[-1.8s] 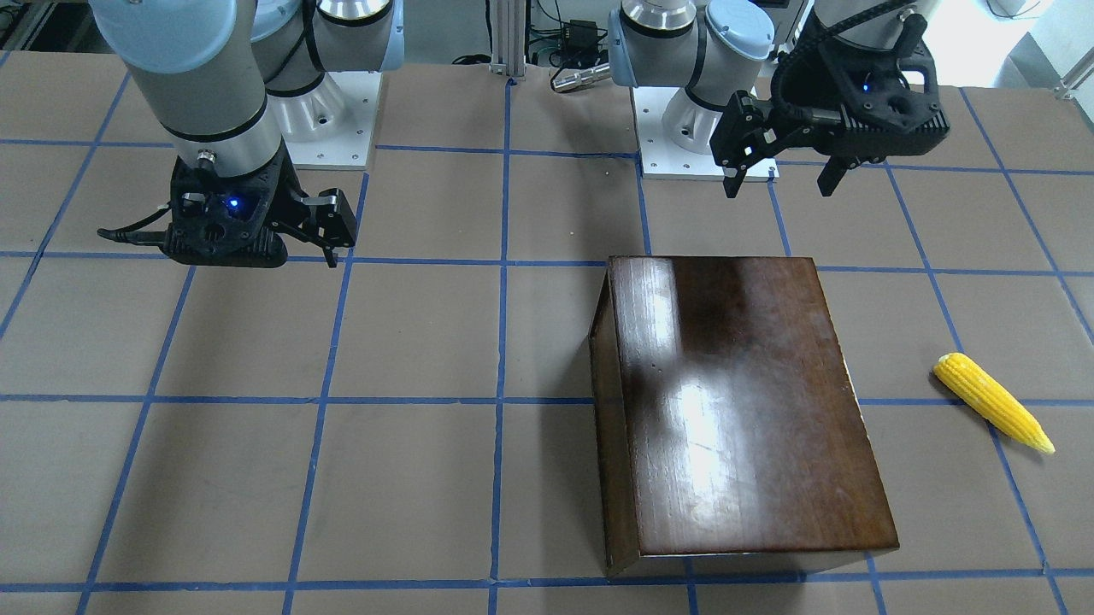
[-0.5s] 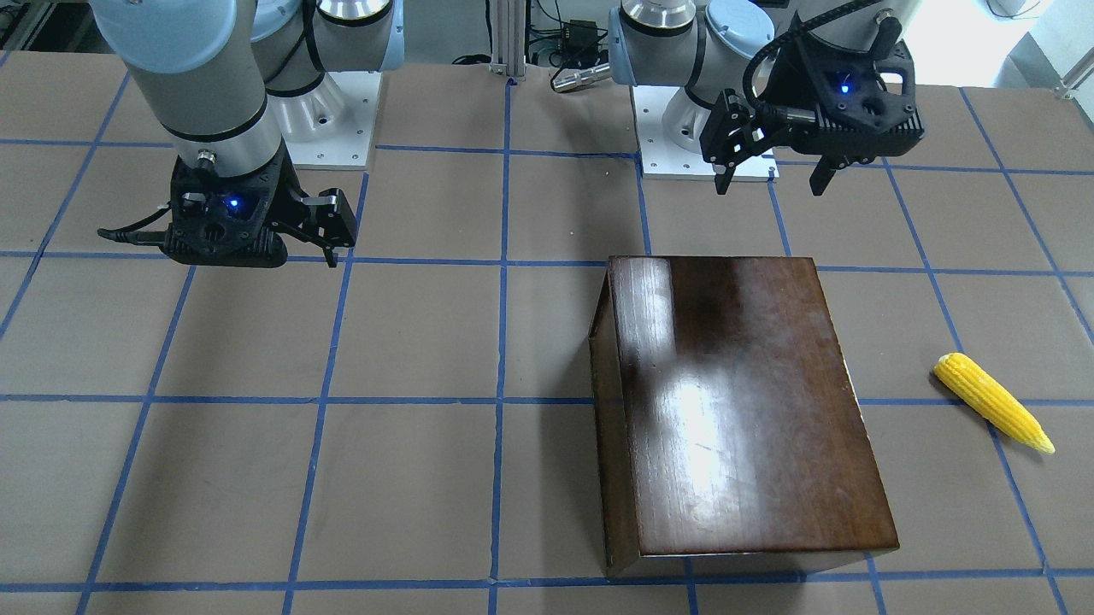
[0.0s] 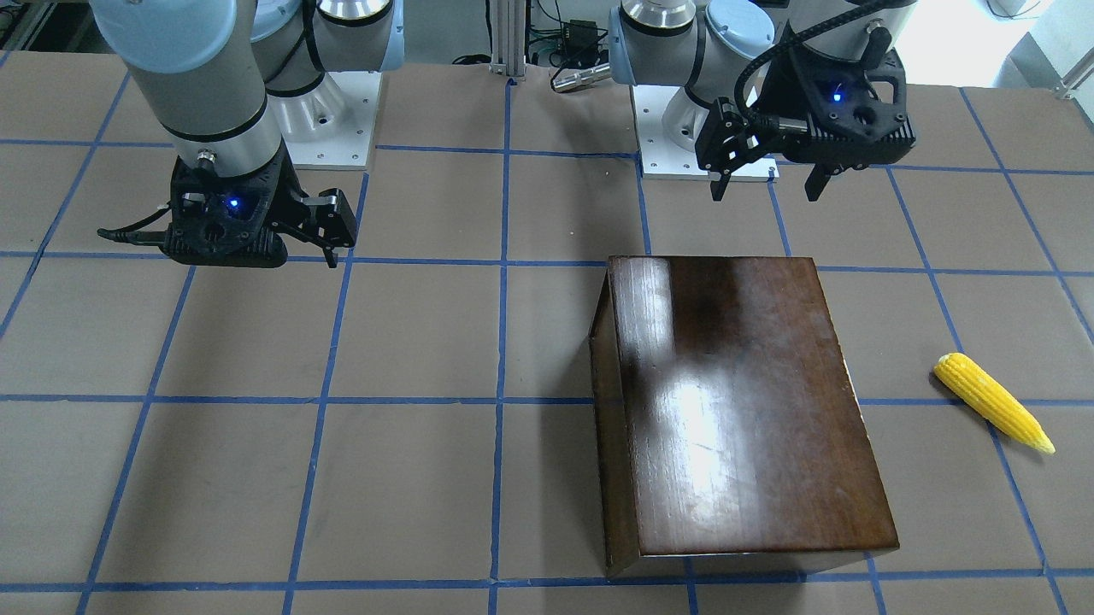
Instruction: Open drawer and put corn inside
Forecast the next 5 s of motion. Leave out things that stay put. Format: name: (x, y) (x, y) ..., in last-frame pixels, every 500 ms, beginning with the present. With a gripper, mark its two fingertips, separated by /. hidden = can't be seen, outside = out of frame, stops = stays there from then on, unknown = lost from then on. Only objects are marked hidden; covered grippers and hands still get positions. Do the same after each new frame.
robot's left gripper: (803, 197)/(717, 197) (793, 209)/(709, 206) (810, 215)/(725, 214) (827, 259)/(743, 260) (896, 298)/(819, 300) (930, 327)/(863, 325) (931, 357)/(869, 350) (923, 379)/(867, 370) (919, 396)/(866, 390) (907, 402)/(857, 397) (901, 407)/(851, 400)

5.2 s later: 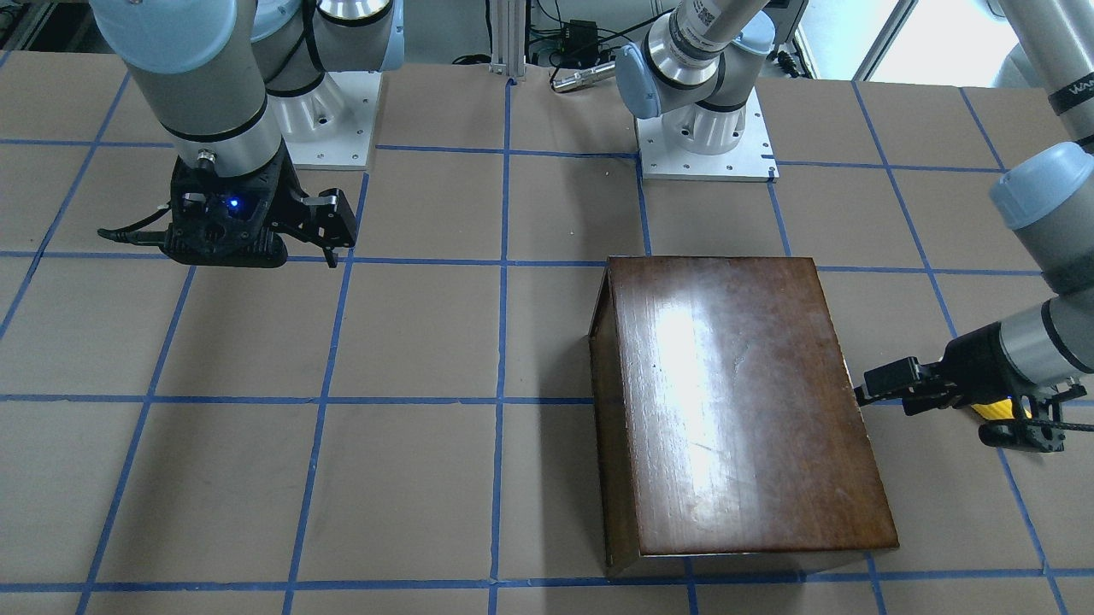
wooden drawer with white handle: hidden hidden hidden hidden hidden hidden (831, 407) (832, 407) (845, 405) (853, 405) (857, 404)
robot's left gripper: (899, 408)/(849, 400) (892, 410)/(844, 403) (881, 412)/(834, 405) (874, 411)/(827, 404) (878, 410)/(832, 403) (884, 410)/(837, 403) (886, 410)/(839, 403) (888, 411)/(841, 404) (896, 409)/(848, 403) (910, 406)/(864, 401) (914, 404)/(867, 400)

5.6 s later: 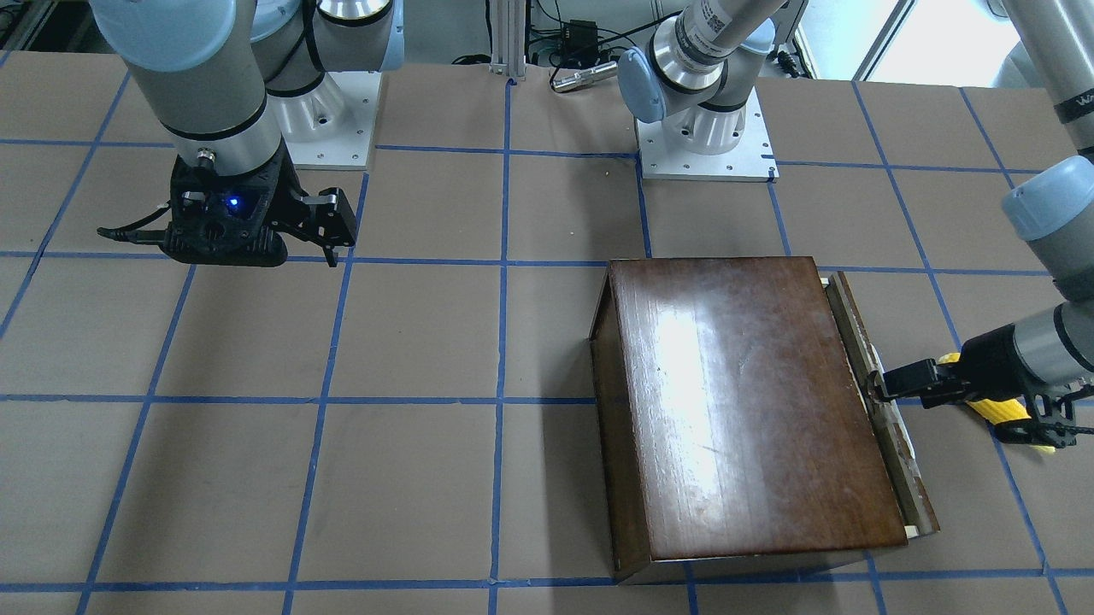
wooden drawer with white handle: (862, 403) (866, 403) (875, 403) (882, 403) (888, 402) (893, 401) (898, 401) stops
robot's left gripper: (917, 402)/(869, 398) (922, 400)/(873, 396) (933, 399)/(883, 396) (948, 394)/(899, 392) (953, 393)/(904, 392) (961, 390)/(913, 389) (966, 388)/(918, 388) (969, 387)/(922, 386) (986, 386)/(937, 386) (1044, 383)/(989, 385) (1089, 378)/(1033, 388)

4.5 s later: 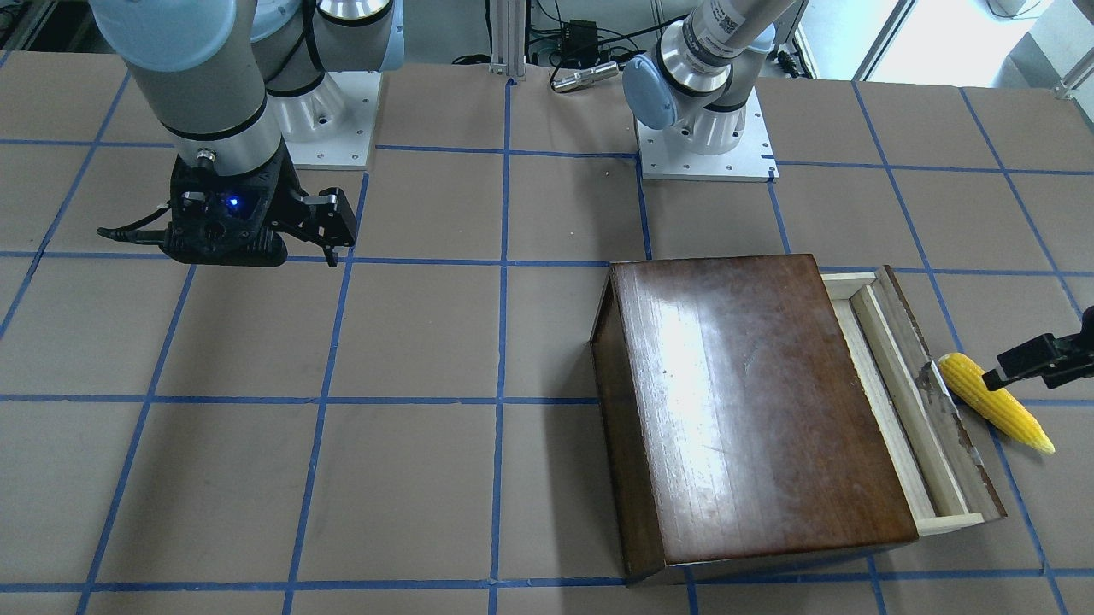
yellow corn cob: (991, 400) (991, 400) (992, 400) (993, 400) (994, 400) (1001, 399) (1018, 397) (1032, 394) (1037, 392) (1024, 392) (966, 396)
robot's left gripper: (1041, 383)/(987, 385) (1090, 378)/(1033, 388) (1051, 388)/(999, 399) (1028, 388)/(979, 397) (1020, 398)/(971, 407) (1004, 404)/(971, 410) (1003, 407)/(987, 410) (1046, 395)/(1029, 398) (1085, 387)/(1063, 387) (1011, 403)/(985, 400) (939, 407)/(916, 404)

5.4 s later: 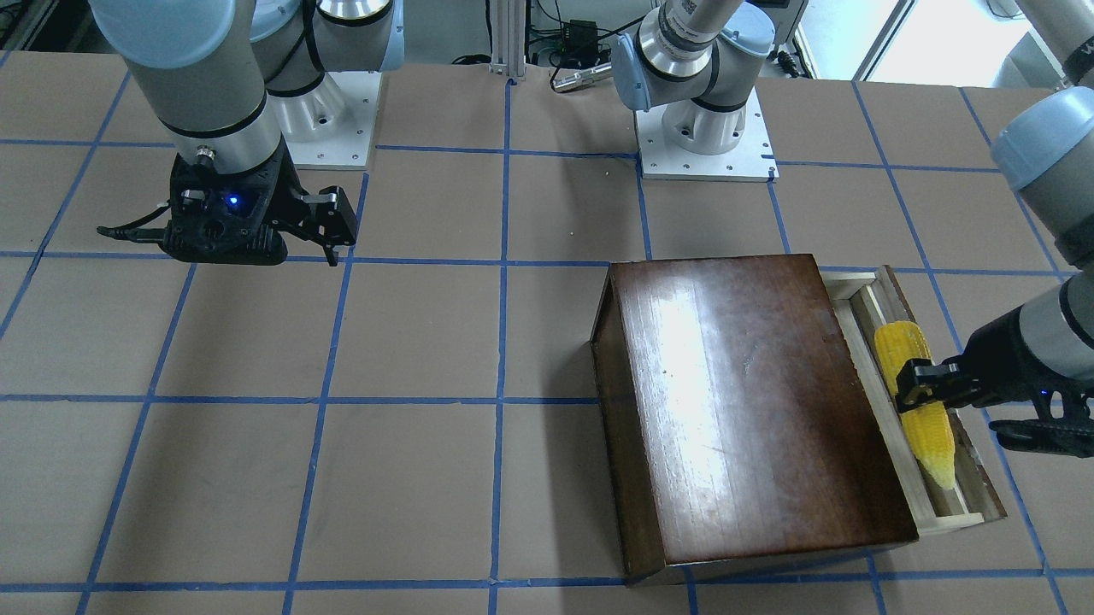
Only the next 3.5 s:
yellow corn cob: (916, 400) (909, 415) (902, 430) stops
robot's left gripper: (918, 407)/(896, 406) (942, 404)/(887, 401) (978, 383)/(904, 379) (931, 324)/(848, 318) (809, 250)/(719, 241) (794, 228)/(706, 221) (804, 231)/(716, 225) (820, 230)/(732, 225)

